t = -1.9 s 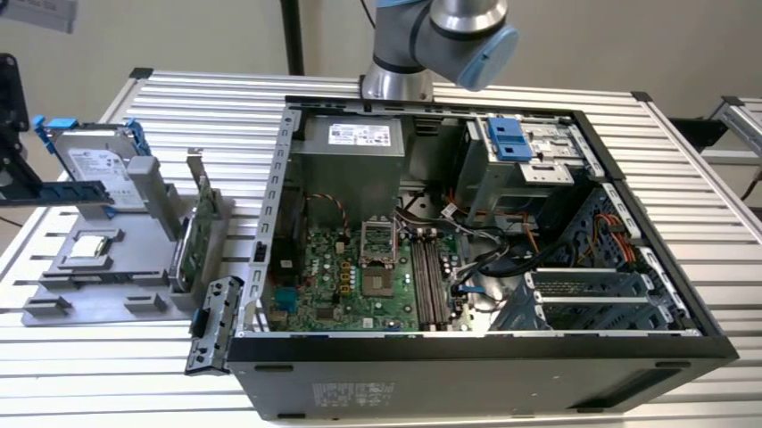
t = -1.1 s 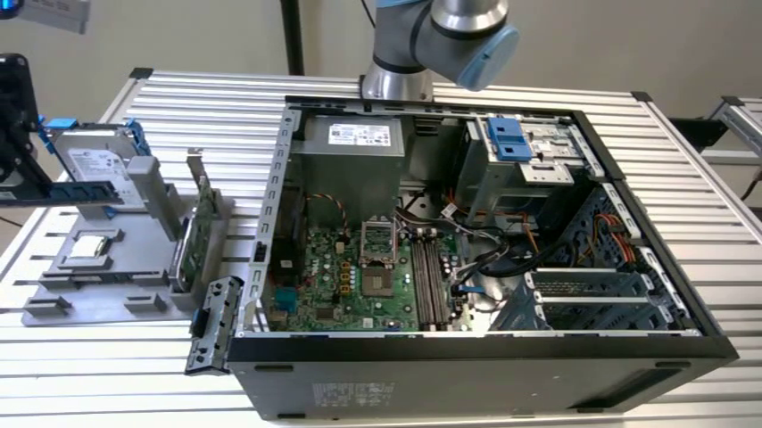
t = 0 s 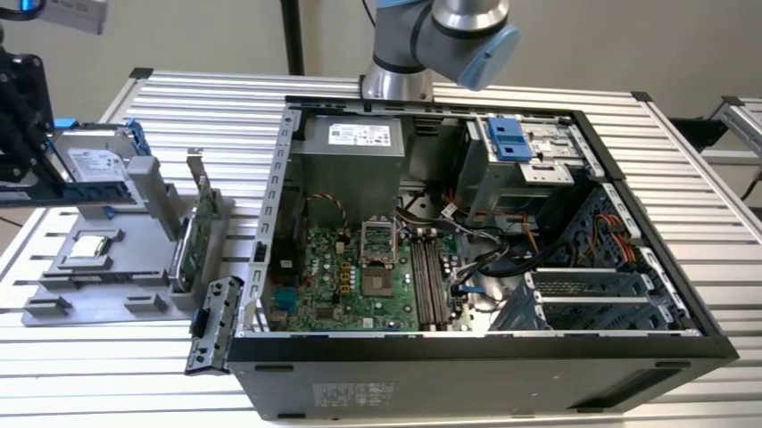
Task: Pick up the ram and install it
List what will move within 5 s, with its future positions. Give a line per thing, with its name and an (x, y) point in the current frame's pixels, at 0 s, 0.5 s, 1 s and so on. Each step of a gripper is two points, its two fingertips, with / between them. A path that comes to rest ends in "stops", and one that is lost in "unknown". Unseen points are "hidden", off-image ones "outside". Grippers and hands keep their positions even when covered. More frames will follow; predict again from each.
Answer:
RAM stick: (43, 194) (48, 194) (53, 195) (59, 195) (64, 195) (70, 196) (76, 196) (81, 196) (84, 196) (88, 196) (91, 196)
black two-finger gripper: (44, 194)/(50, 188) (50, 194)/(56, 188) (56, 194)/(62, 188) (61, 194)/(67, 188) (67, 194)/(73, 188) (73, 195)/(79, 189) (79, 195)/(85, 189) (83, 195)/(89, 189) (87, 195)/(93, 189) (90, 195)/(96, 189) (94, 195)/(100, 189)

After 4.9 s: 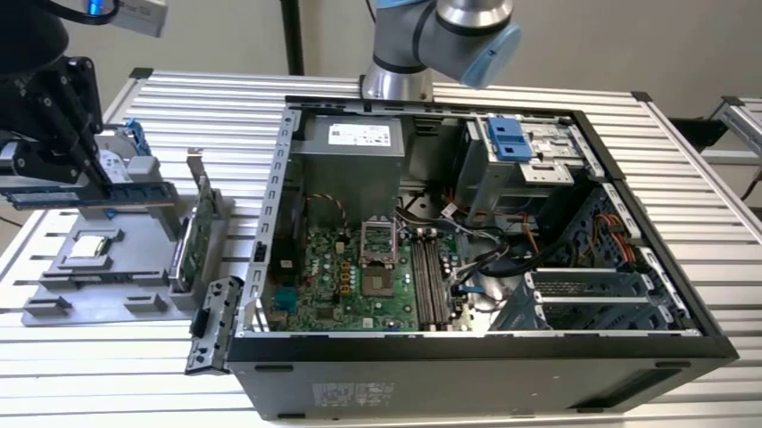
RAM stick: (90, 196) (95, 196) (99, 196) (104, 196) (109, 196) (114, 196) (121, 196) (127, 196) (133, 196) (139, 196) (145, 196)
black two-finger gripper: (93, 195)/(99, 189) (97, 195)/(103, 189) (102, 195)/(108, 189) (107, 195)/(112, 189) (111, 195)/(117, 189) (117, 195)/(121, 189) (123, 195)/(128, 189) (129, 195)/(134, 189) (135, 195)/(140, 189) (142, 195)/(146, 189) (148, 195)/(152, 189)

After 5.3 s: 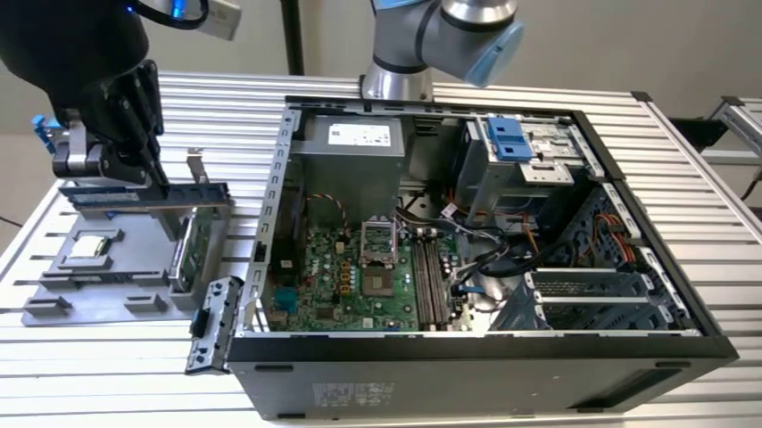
RAM stick: (149, 196) (154, 196) (159, 197) (164, 197) (169, 197) (174, 197) (181, 197) (188, 197) (197, 197) (206, 197) (217, 197)
black two-finger gripper: (151, 195)/(156, 189) (157, 195)/(162, 189) (163, 195)/(167, 189) (168, 195)/(173, 189) (173, 195)/(177, 189) (178, 195)/(183, 189) (185, 195)/(189, 189) (193, 195)/(196, 189) (202, 195)/(205, 189) (211, 195)/(214, 189) (222, 195)/(225, 189)

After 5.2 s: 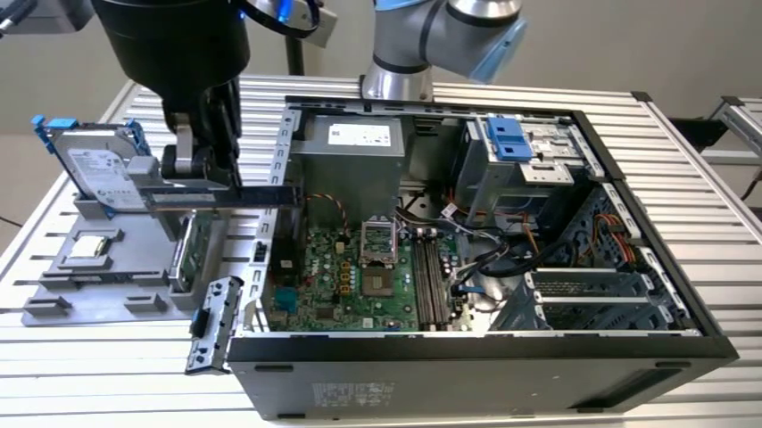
RAM stick: (221, 197) (230, 198) (239, 199) (248, 199) (257, 200) (265, 200) (274, 201) (285, 201) (296, 201) (307, 201) (316, 202)
black two-finger gripper: (226, 195)/(230, 189) (235, 196)/(239, 190) (244, 196)/(248, 190) (253, 197)/(256, 191) (263, 197)/(265, 191) (271, 197)/(273, 191) (280, 198)/(283, 192) (291, 198)/(293, 192) (302, 199)/(304, 193) (313, 199)/(315, 193) (322, 199)/(325, 193)

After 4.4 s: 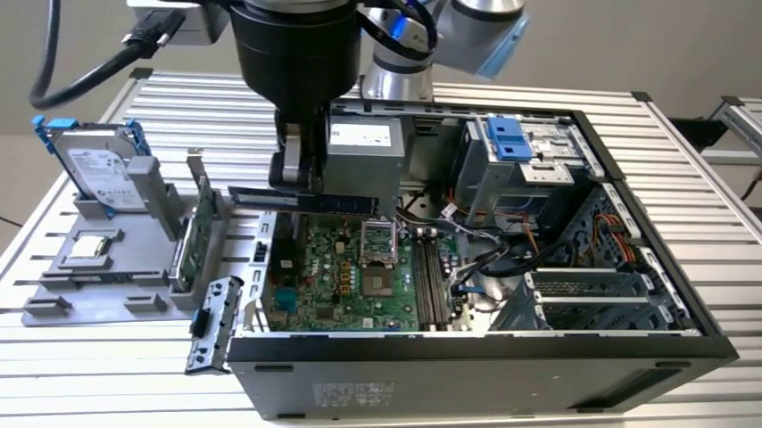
RAM stick: (305, 201) (314, 202) (325, 202) (337, 203) (347, 203) (358, 203) (367, 204) (375, 205) (379, 205) (384, 205) (389, 205)
black two-finger gripper: (311, 199)/(313, 193) (320, 199)/(323, 193) (331, 200)/(333, 194) (343, 201)/(345, 195) (354, 201)/(356, 195) (365, 201)/(366, 195) (374, 202)/(376, 196) (383, 202)/(384, 196) (388, 202)/(389, 196) (392, 203)/(393, 197) (397, 203)/(398, 197)

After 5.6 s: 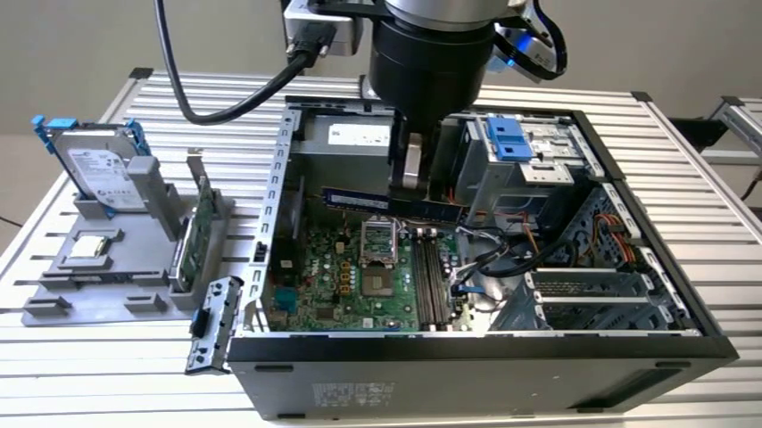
RAM stick: (394, 206) (397, 206) (401, 207) (407, 207) (409, 207) stops
black two-finger gripper: (402, 203)/(404, 197) (406, 204)/(407, 198) (411, 204)/(411, 199) (417, 204)/(417, 199) (418, 204)/(418, 199) stops

